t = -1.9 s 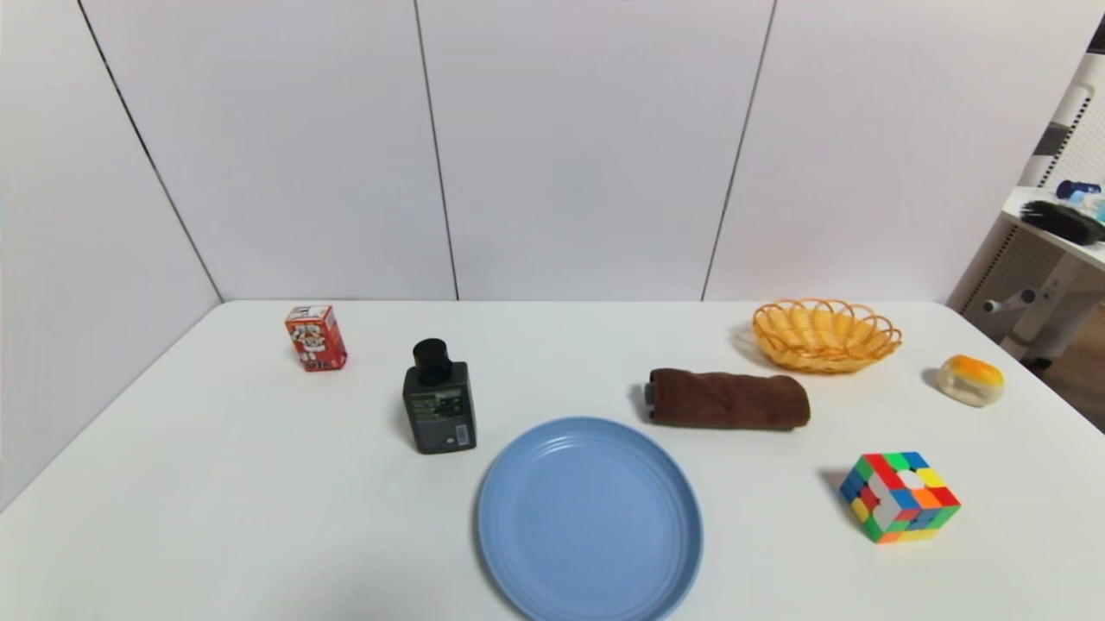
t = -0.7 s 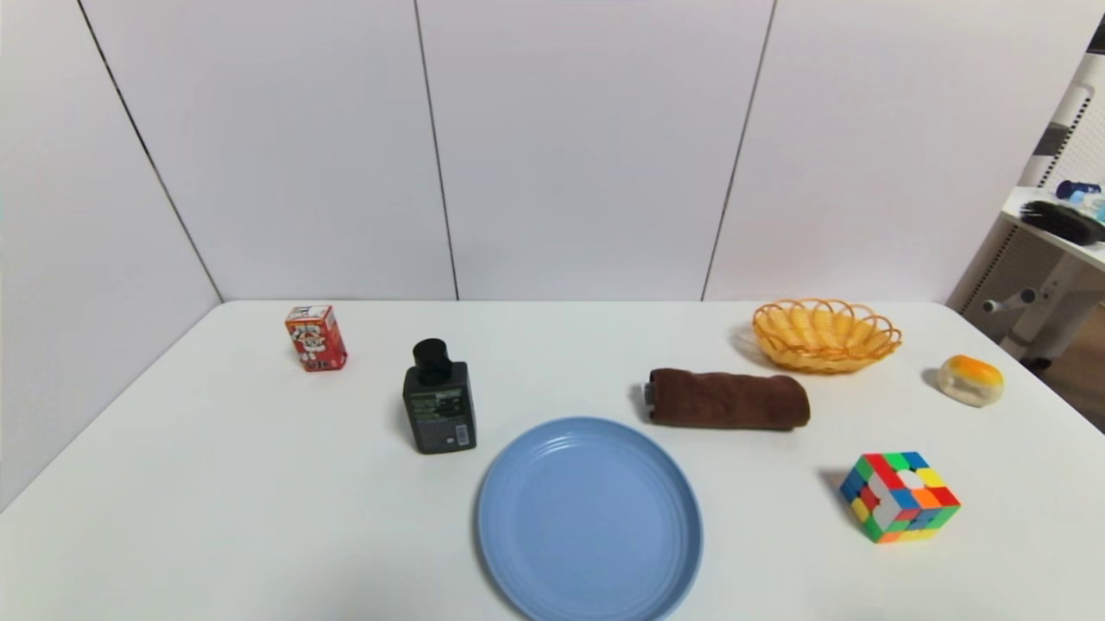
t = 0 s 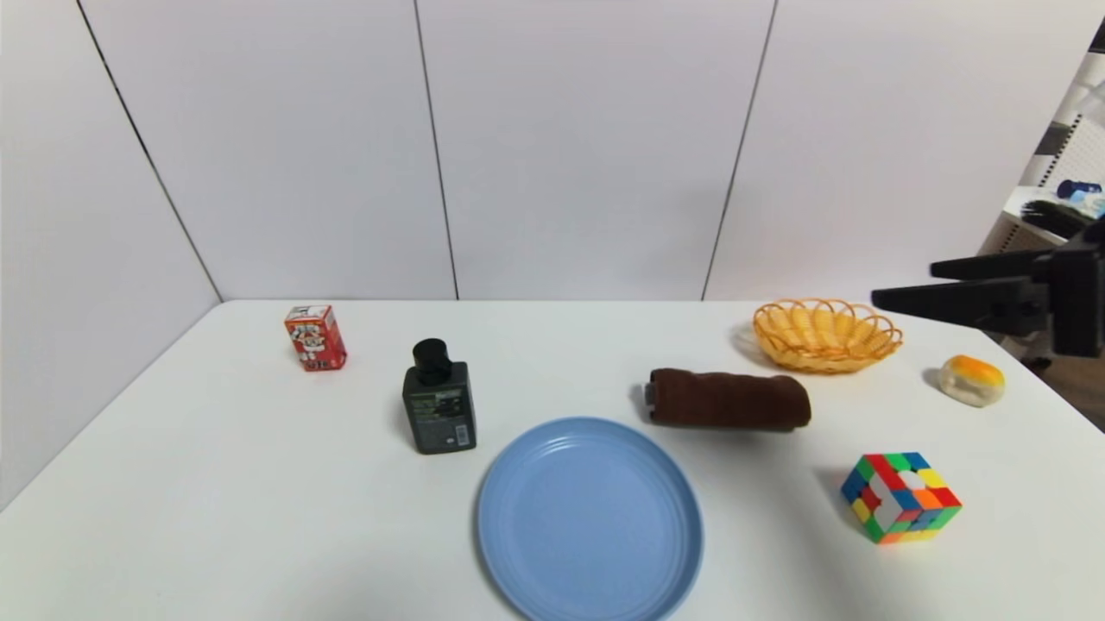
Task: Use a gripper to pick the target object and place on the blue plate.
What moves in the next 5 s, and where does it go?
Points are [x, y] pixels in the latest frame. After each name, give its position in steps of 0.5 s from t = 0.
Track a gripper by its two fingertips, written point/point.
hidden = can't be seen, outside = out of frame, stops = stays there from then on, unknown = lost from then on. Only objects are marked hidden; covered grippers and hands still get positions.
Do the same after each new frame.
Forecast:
brown rolled towel: [729, 398] [729, 398] [729, 398] [729, 398] [731, 401] [733, 407] [734, 409] [731, 402] [743, 391] [759, 379] [718, 426]
robot's right gripper: [875, 305]/[937, 275] [750, 371]/[755, 304] [723, 401]/[715, 329] [713, 405]/[709, 340] [716, 415]/[713, 349] [733, 448]/[721, 378] [736, 451]/[722, 380] [730, 427]/[724, 394] [730, 406]/[728, 395] [750, 383]/[747, 370] [712, 428]/[706, 410]

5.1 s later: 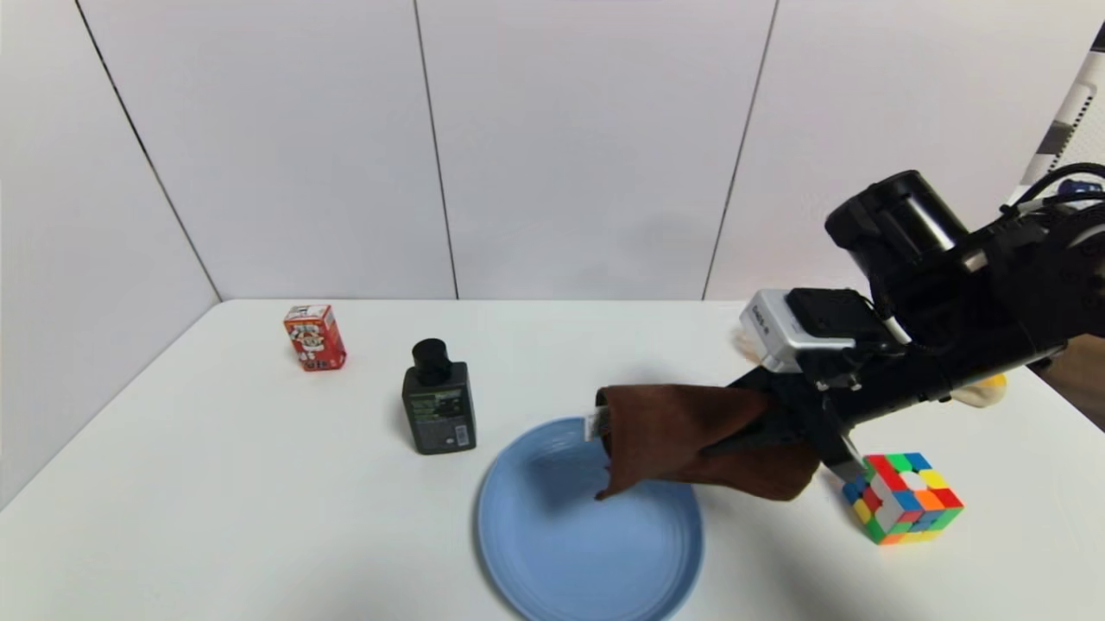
brown rolled towel: [706, 440] [657, 434] [606, 420] [584, 442] [582, 489] [594, 507] [596, 515] stops
robot's right gripper: [698, 445]/[691, 426] [653, 448]/[647, 429] [594, 417]/[590, 402] [581, 448]/[577, 432] [576, 501]/[571, 484] [597, 519]/[592, 500] [599, 524]/[591, 494] [618, 554]/[593, 468] [703, 529]/[675, 415] [938, 513]/[935, 379] [1100, 553]/outside

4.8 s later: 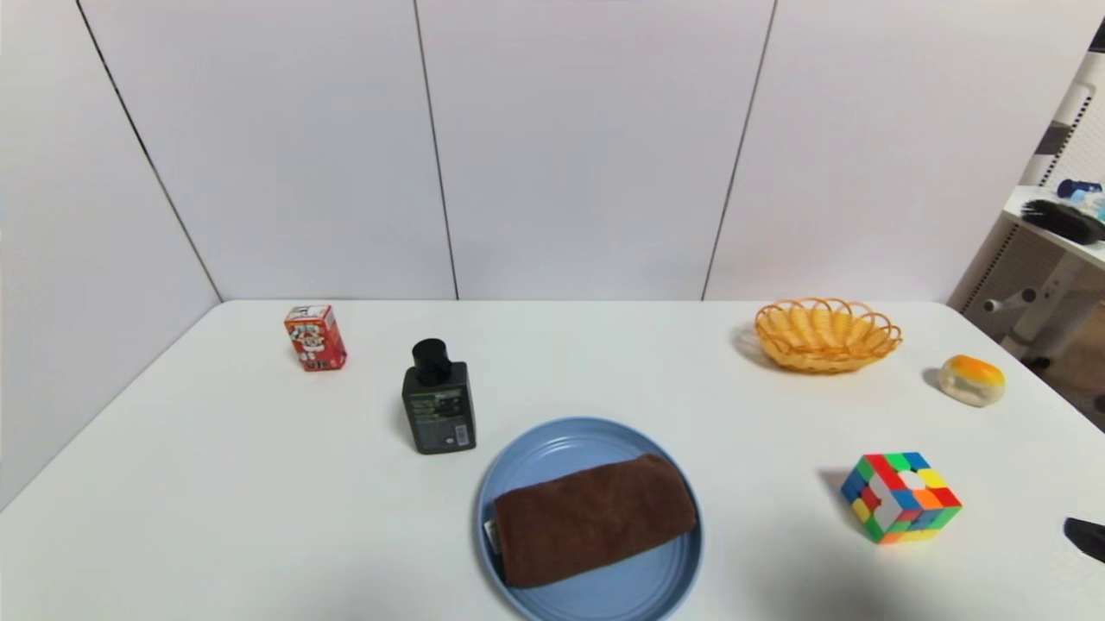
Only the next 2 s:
robot's right gripper: [1067, 533]/[1100, 411] outside outside stops

